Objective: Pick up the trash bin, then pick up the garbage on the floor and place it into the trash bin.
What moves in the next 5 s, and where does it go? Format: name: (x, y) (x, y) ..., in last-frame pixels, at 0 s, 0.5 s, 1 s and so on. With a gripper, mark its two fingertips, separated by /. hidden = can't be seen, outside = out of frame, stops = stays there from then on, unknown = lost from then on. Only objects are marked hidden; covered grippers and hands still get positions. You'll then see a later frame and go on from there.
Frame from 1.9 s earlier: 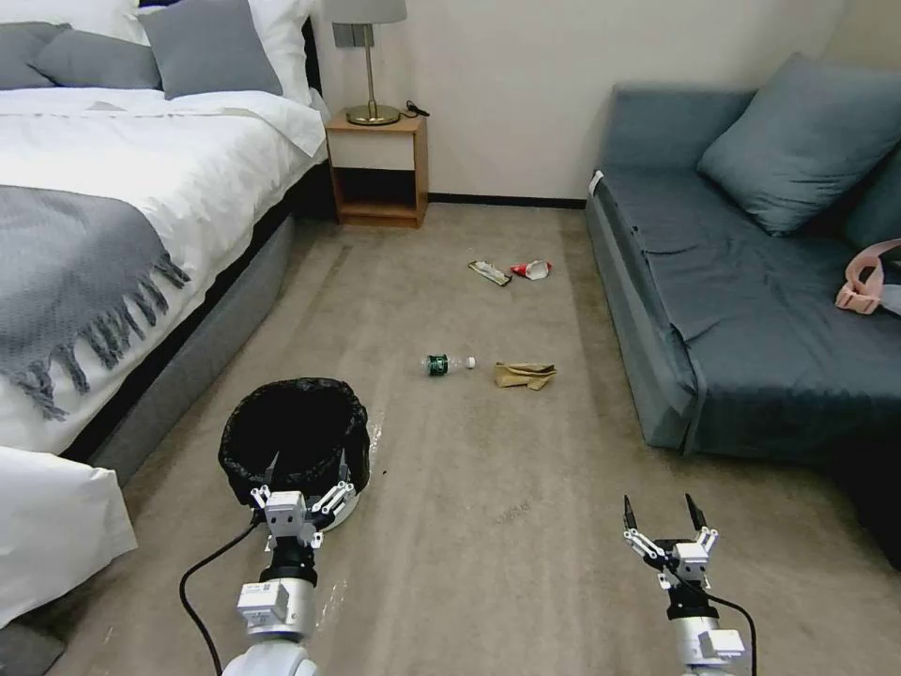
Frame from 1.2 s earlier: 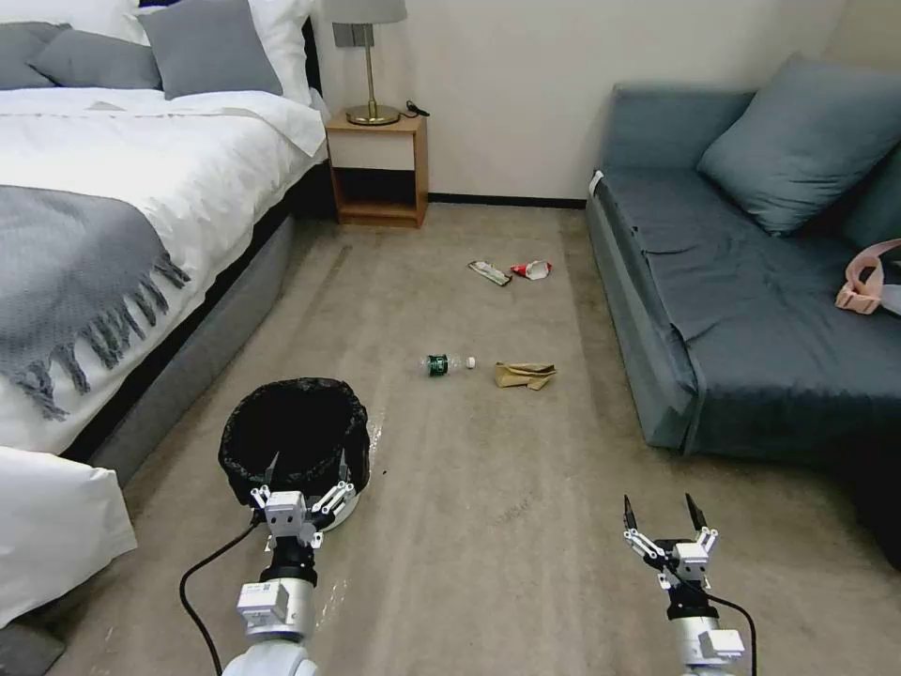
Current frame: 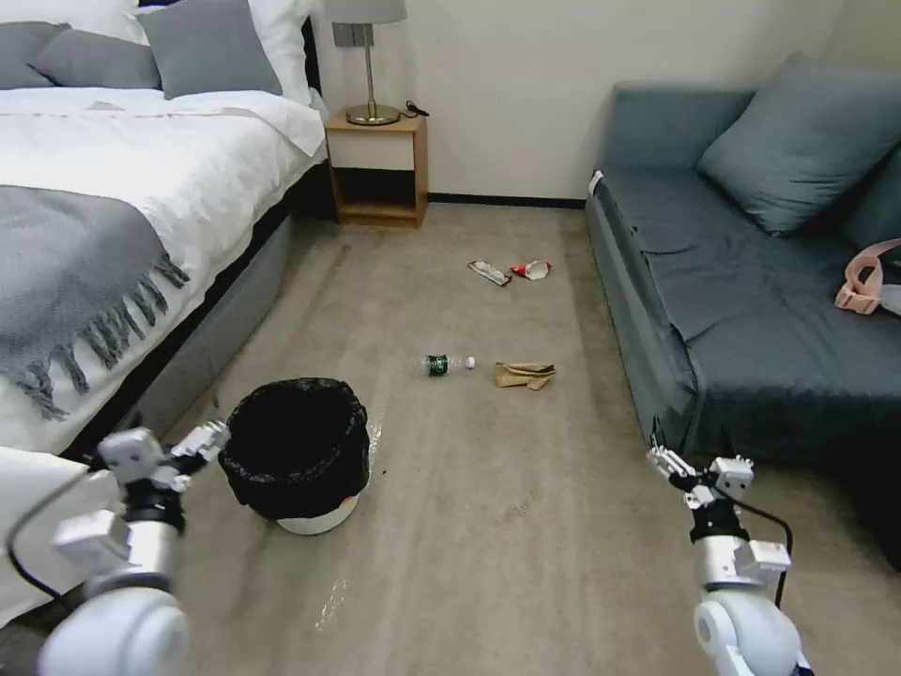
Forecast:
white trash bin with black liner: (294, 455) (294, 455) (294, 455) (294, 455) (294, 455) (294, 455) (294, 455) (293, 455) (292, 455) (289, 458) (273, 468)
robot's left gripper: (136, 422)/(214, 402) (53, 378)/(151, 357) (48, 397)/(143, 375) (66, 412)/(155, 393) (99, 449)/(178, 430) (147, 430)/(216, 416) (181, 433)/(242, 420) (209, 452)/(265, 439) (208, 467)/(262, 452) (209, 473)/(236, 465) (196, 484)/(202, 482)
robot's right gripper: (721, 428)/(657, 420) (692, 401)/(628, 391) (650, 409)/(583, 404) (634, 421)/(570, 417) (619, 417)/(557, 415) (618, 420)/(557, 417) (618, 427)/(558, 423) (610, 429)/(551, 426) (608, 432)/(549, 429) (594, 438)/(535, 436) (575, 451)/(518, 451)

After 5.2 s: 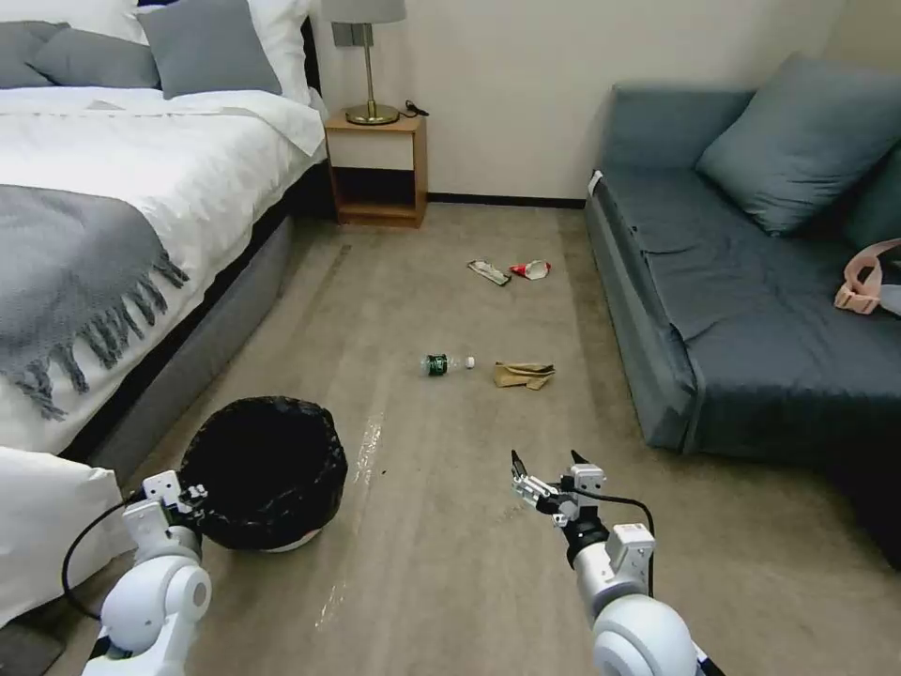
white trash bin with black liner: (263, 475) (207, 482) (208, 468) (209, 455) (215, 456) (223, 467) (231, 477) (232, 481) (233, 484) stops
clear plastic bottle with green label: (448, 365) (448, 365) (448, 365) (448, 365) (447, 371) (447, 382) (446, 393) (445, 424) (443, 454) (442, 486) (441, 524)
crumpled brown paper bag: (525, 375) (525, 375) (525, 375) (525, 375) (526, 382) (528, 394) (529, 406) (534, 438) (539, 470) (545, 504) (552, 544)
robot's left gripper: (187, 485)/(193, 483) (132, 471)/(137, 468) (103, 446)/(109, 443) (111, 432)/(117, 430) (144, 442)/(150, 440) (160, 454)/(165, 452) (160, 463)/(166, 462) (162, 466)/(167, 465) (164, 471)/(169, 469) (168, 474)/(173, 472) (169, 476)/(174, 475)
robot's right gripper: (573, 455)/(515, 455) (569, 459)/(510, 462) (563, 470)/(504, 475) (555, 465)/(497, 470) (553, 466)/(497, 471) (552, 472)/(496, 476) (549, 480)/(494, 484) (546, 482)/(492, 486) (545, 487)/(490, 491) (542, 490)/(488, 495) (537, 493)/(483, 500)

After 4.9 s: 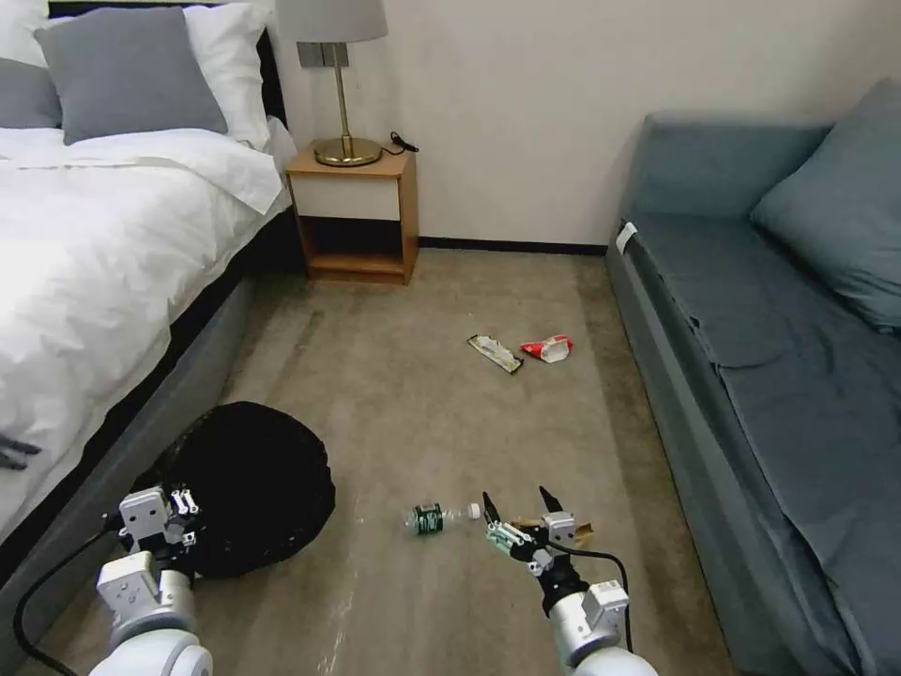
white trash bin with black liner: (234, 492) (235, 488) (228, 500) (223, 519) (222, 539) (220, 549) (218, 553) (217, 558) (220, 559) (218, 557) (213, 553)
clear plastic bottle with green label: (441, 517) (441, 553) (441, 561) (441, 561) (441, 561) (441, 561) (441, 561) (438, 559) (438, 557) (446, 513) (455, 458)
crumpled brown paper bag: (550, 537) (556, 574) (558, 582) stops
robot's left gripper: (170, 477)/(175, 475) (168, 475)/(173, 474) (149, 493)/(154, 491) (161, 518)/(166, 516) (157, 534)/(163, 532) (158, 541)/(164, 539) (152, 546)/(157, 544) (150, 550)/(156, 548) (155, 553)/(160, 551) (154, 557)/(159, 555) (132, 554)/(139, 552)
robot's right gripper: (540, 492)/(485, 499) (528, 496)/(474, 507) (515, 474)/(471, 501) (477, 489)/(454, 536) (460, 517)/(446, 569) (437, 530)/(423, 582) (435, 532)/(420, 583) (438, 537)/(426, 576) (436, 548)/(431, 564) (438, 522)/(434, 532) (468, 442)/(462, 450)

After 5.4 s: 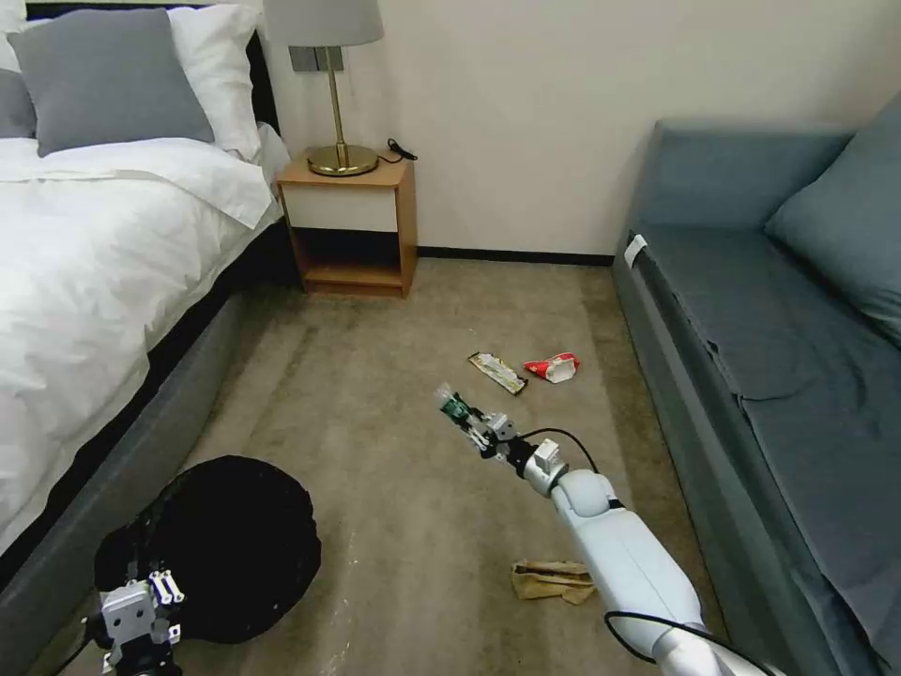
white trash bin with black liner: (210, 551) (227, 556) (251, 532) (234, 542) (248, 536) (258, 534) (261, 536) (254, 540) (251, 545) (250, 548) (245, 549)
clear plastic bottle with green label: (463, 414) (370, 387) (260, 465) (265, 489) (282, 497) (288, 506) (274, 532) (252, 562) (251, 564) (249, 568) (244, 570)
robot's left gripper: (144, 550)/(150, 549) (165, 555)/(171, 553) (190, 528)/(195, 527) (204, 525)/(209, 523) (206, 523)/(212, 521) (213, 525)/(218, 523) (216, 527)/(221, 526) (203, 533)/(209, 532) (202, 537)/(208, 535) (195, 544)/(201, 542) (190, 544)/(196, 542)
robot's right gripper: (464, 410)/(457, 417) (367, 381)/(357, 388) (264, 459)/(251, 470) (266, 485)/(255, 496) (291, 494)/(281, 504) (300, 501)/(284, 519) (324, 487)/(281, 533) (349, 458)/(305, 503) (412, 437)/(374, 477) (472, 460)/(440, 502) (506, 517)/(482, 568)

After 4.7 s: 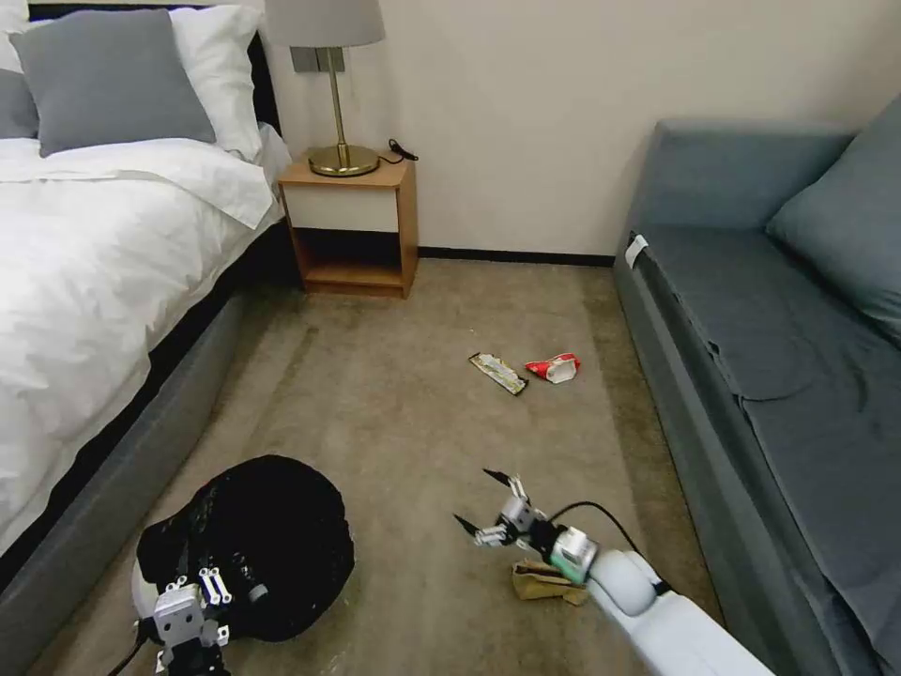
white trash bin with black liner: (245, 549) (245, 549) (253, 556) (251, 557) (242, 555) (232, 552) (222, 553) (223, 553) (233, 551) (248, 548) (263, 544)
clear plastic bottle with green label: (244, 570) (244, 570) (253, 576) (251, 576) (242, 575) (230, 573) (222, 575) (224, 573) (234, 570) (248, 565) (261, 560)
crumpled brown paper bag: (558, 582) (558, 582) (558, 582) (558, 582) (556, 582) (554, 582) (550, 582) (545, 571) (521, 529) (468, 462) (411, 431)
robot's left gripper: (193, 544)/(199, 542) (195, 547)/(200, 545) (203, 551)/(209, 549) (206, 554)/(211, 552) (187, 549)/(193, 547) (185, 547)/(191, 545) (169, 549)/(175, 547) (169, 550)/(175, 549) (178, 548)/(184, 546) (193, 544)/(199, 543) (218, 536)/(223, 534)
robot's right gripper: (489, 475)/(461, 520) (513, 542)/(490, 595) (537, 556)/(514, 606) (542, 552)/(521, 600) (532, 564)/(523, 588) (529, 579)/(529, 579) (521, 575)/(521, 576) (518, 569)/(518, 570) (510, 507)/(510, 507) (464, 427)/(464, 427) (387, 419)/(387, 419)

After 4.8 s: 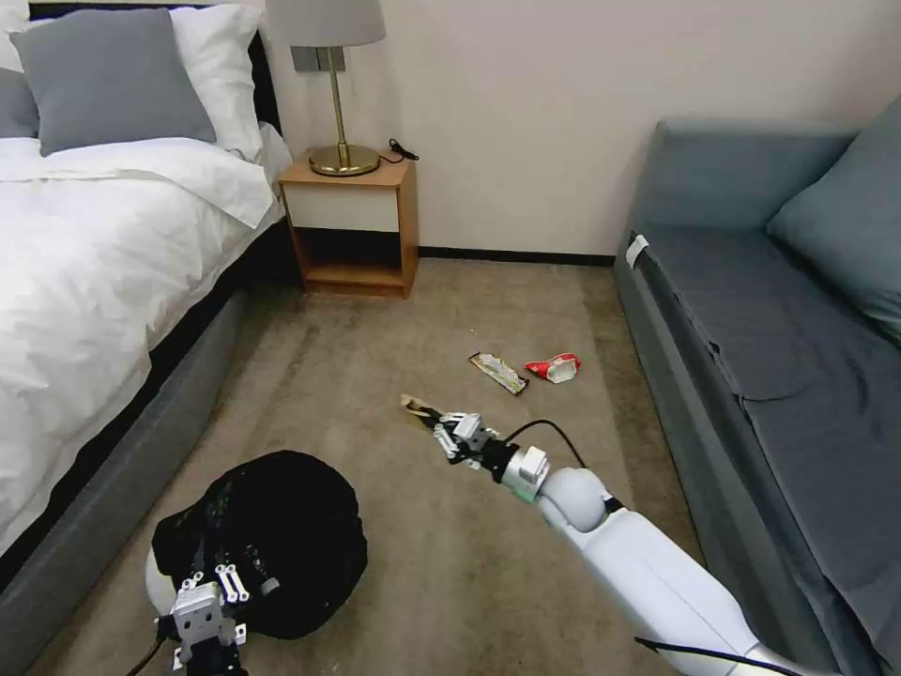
white trash bin with black liner: (258, 546) (272, 539) (281, 531) (284, 530) (279, 532) (275, 532) (271, 534) (267, 536) (261, 536) stops
clear plastic bottle with green label: (256, 562) (269, 556) (279, 548) (285, 549) (281, 551) (277, 551) (271, 552) (266, 553) (262, 553) (257, 552) (255, 551)
crumpled brown paper bag: (436, 421) (374, 445) (330, 473) (307, 499) (298, 512) (296, 517) (292, 532) (289, 542) (285, 541) (281, 539) (279, 538)
robot's left gripper: (209, 539)/(214, 538) (227, 533)/(233, 531) (231, 524)/(237, 523) (236, 524)/(241, 523) (230, 526)/(235, 525) (226, 526)/(232, 525) (225, 527)/(230, 525) (208, 529)/(214, 528) stops
robot's right gripper: (415, 411)/(415, 411) (348, 426)/(348, 426) (311, 465)/(311, 465) (291, 492)/(291, 492) (282, 507)/(281, 507) (287, 500)/(275, 516) (304, 486)/(273, 530) (341, 448)/(305, 497) (443, 387)/(404, 421) (527, 403)/(485, 424) (562, 450)/(521, 469)

